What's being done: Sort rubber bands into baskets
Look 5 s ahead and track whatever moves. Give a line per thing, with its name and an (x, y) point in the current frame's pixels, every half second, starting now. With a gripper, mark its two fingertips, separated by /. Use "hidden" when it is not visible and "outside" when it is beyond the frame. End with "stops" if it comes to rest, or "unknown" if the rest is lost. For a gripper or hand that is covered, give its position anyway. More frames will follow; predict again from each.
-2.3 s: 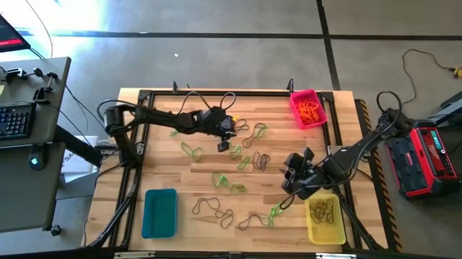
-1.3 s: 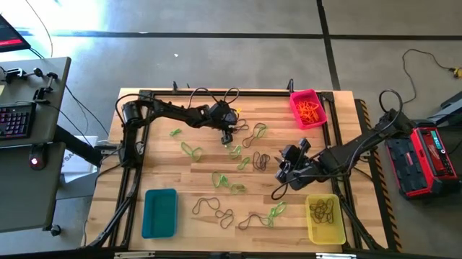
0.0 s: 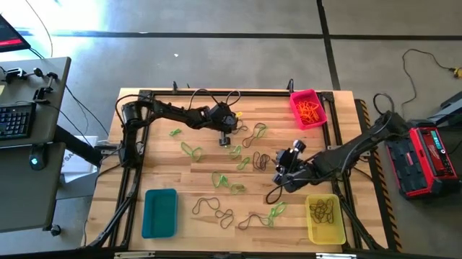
brown rubber band: (240, 127) (243, 137) (246, 145) (253, 156) (268, 170) (293, 186) (318, 201) (322, 210) hidden hidden hidden
robot's left gripper: (236, 129)/(236, 129) (240, 133)/(240, 133) (243, 145)/(243, 145) (243, 148)/(243, 151) (246, 152)/(244, 160) (245, 153)/(242, 161) (244, 151)/(242, 159) stops
robot's right gripper: (272, 159)/(276, 153) (253, 150)/(258, 144) (244, 146)/(248, 141) (247, 148)/(247, 148) (270, 164)/(270, 164) (316, 190)/(316, 190) (335, 213)/(335, 213) (343, 224)/(343, 224) (328, 219)/(328, 219) (326, 219)/(326, 218) (325, 221)/(328, 215)

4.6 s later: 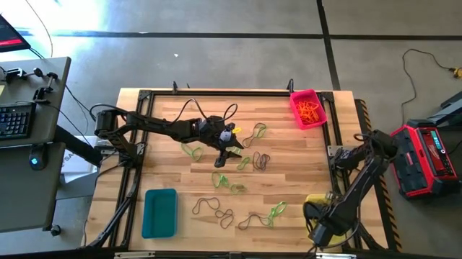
robot's left gripper: (243, 149)/(242, 157) (242, 150)/(241, 157) (242, 148)/(240, 155) (241, 147)/(240, 155) (241, 147)/(240, 154) (239, 150)/(239, 152) (233, 153)/(233, 153) stops
robot's right gripper: (326, 219)/(327, 217) (327, 223)/(330, 217) (330, 220)/(330, 219) (309, 190)/(309, 190) (287, 176)/(287, 176) (271, 161)/(271, 161) (262, 165)/(264, 161) (263, 166)/(263, 159) (263, 166)/(263, 163) (261, 164)/(261, 164) (266, 162)/(266, 162)

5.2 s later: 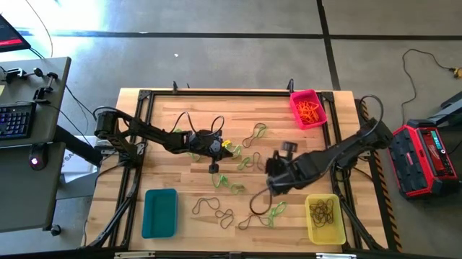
robot's left gripper: (233, 155)/(233, 156) (233, 156)/(233, 156) (233, 156)/(233, 156) (233, 156)/(233, 156) (233, 156)/(233, 156) (233, 156)/(233, 156) (235, 154)/(235, 155) (242, 150)/(242, 154) (242, 149)/(242, 156) (244, 154)/(243, 161) (256, 154)/(256, 162)
robot's right gripper: (275, 164)/(275, 164) (303, 192)/(303, 192) (330, 214)/(330, 214) (339, 212)/(339, 212) (344, 211)/(344, 211) (329, 215)/(329, 215) (321, 215)/(321, 215) (308, 210)/(309, 210) (315, 212)/(319, 209) (313, 208)/(320, 202) (297, 199)/(303, 191)

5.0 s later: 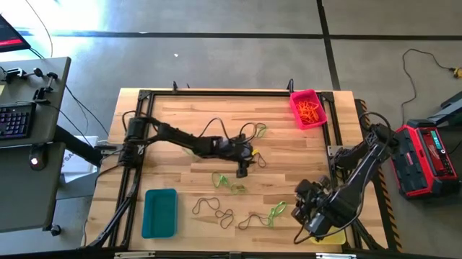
brown rubber band: (257, 160) (257, 160) (257, 160) (258, 160) (258, 160) (258, 163) (258, 167) (264, 174) (287, 191) hidden hidden
robot's left gripper: (256, 154)/(256, 162) (255, 152)/(256, 159) (255, 153)/(256, 159) (256, 156)/(257, 156) (254, 154)/(254, 154) (256, 159)/(256, 159) (256, 162)/(256, 162) (258, 162)/(257, 167) (258, 163)/(256, 170) (253, 164)/(252, 171) (250, 166)/(249, 173)
robot's right gripper: (297, 199)/(303, 191) (278, 187)/(283, 180) (273, 171)/(273, 171) (269, 166)/(270, 165) (268, 165)/(268, 165) (257, 164)/(260, 160) (257, 163)/(257, 163) (259, 171)/(259, 171) (294, 197)/(294, 197) (330, 208)/(330, 208) (326, 212)/(326, 212)

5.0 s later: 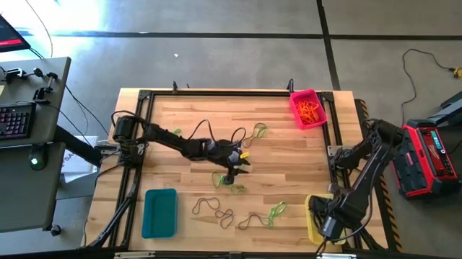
brown rubber band: (206, 205) (206, 205) hidden hidden (206, 205) (206, 205) (206, 205) hidden (250, 191) (254, 192) (256, 193)
robot's left gripper: (250, 166)/(249, 173) (250, 168)/(249, 175) (245, 176)/(244, 182) (220, 200)/(219, 204) (207, 197)/(206, 205) (205, 199)/(205, 202) (209, 195)/(209, 195) (228, 191)/(228, 191) (249, 189)/(249, 189) (255, 191)/(255, 191) (256, 189)/(256, 189)
robot's right gripper: (326, 212)/(326, 212) (325, 208)/(325, 208) (327, 213)/(327, 207) (327, 208)/(327, 208) (324, 206)/(324, 205) (325, 206)/(325, 205) (321, 206)/(321, 206) (287, 202)/(287, 202) (265, 196)/(266, 190) (253, 202)/(254, 193) (251, 193)/(251, 193)

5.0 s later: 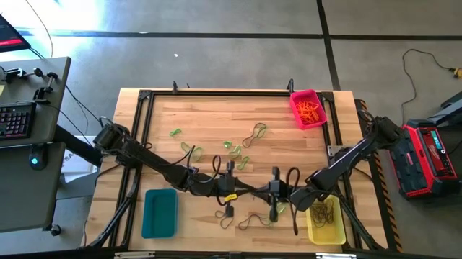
brown rubber band: (256, 193) (266, 205) (292, 208) (317, 211) (318, 212) hidden hidden hidden (320, 212) stops
brown rubber band: (224, 218) (224, 218) (224, 218) (224, 218) (224, 218) (224, 218) (225, 218) (228, 216) (243, 203) (255, 199) (259, 197)
robot's left gripper: (256, 189)/(256, 189) (255, 185)/(256, 192) (255, 185)/(255, 193) (255, 184)/(255, 192) (254, 189)/(253, 197) (232, 204)/(231, 211) (228, 206)/(227, 212) (227, 208)/(227, 208) (250, 198)/(250, 198) (258, 195)/(258, 195) (260, 192)/(260, 192)
robot's right gripper: (251, 193)/(251, 193) (263, 204)/(263, 204) (307, 214)/(307, 214) (327, 210)/(327, 210) (326, 215)/(330, 208) (315, 212)/(319, 204) (309, 209)/(312, 201) (292, 210)/(294, 201) (265, 207)/(266, 197) (258, 206)/(258, 196) (253, 198)/(253, 196)

